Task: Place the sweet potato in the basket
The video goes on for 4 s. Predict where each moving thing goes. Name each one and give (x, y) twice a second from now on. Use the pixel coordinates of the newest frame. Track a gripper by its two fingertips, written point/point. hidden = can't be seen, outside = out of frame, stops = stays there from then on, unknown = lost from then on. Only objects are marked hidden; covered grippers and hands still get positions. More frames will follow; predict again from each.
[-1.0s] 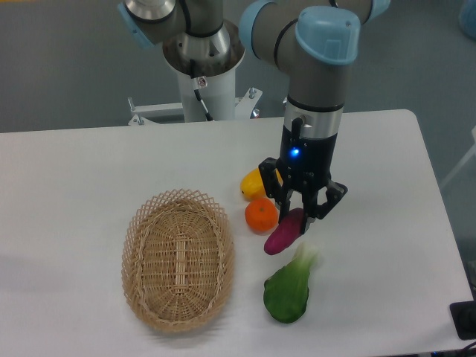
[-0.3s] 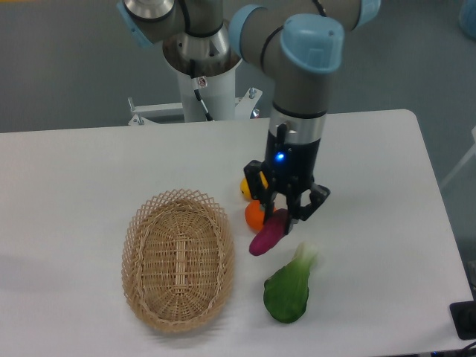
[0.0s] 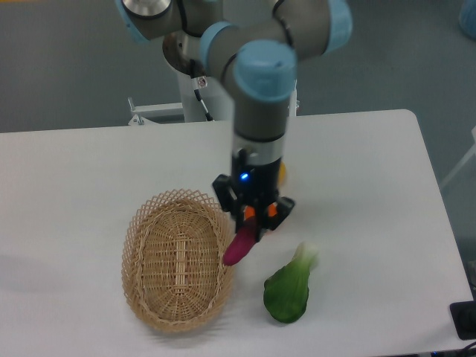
purple sweet potato: (241, 242) (206, 263) (194, 271) (193, 273) (193, 276) (192, 275) (192, 272) stops
gripper: (259, 235)/(243, 229) (219, 256)/(205, 251) (208, 265)/(195, 258) (206, 266)/(192, 258) (203, 266)/(187, 257) (210, 270)/(177, 251) (224, 280)/(186, 262) (313, 241)/(269, 224) (336, 209)/(295, 186)

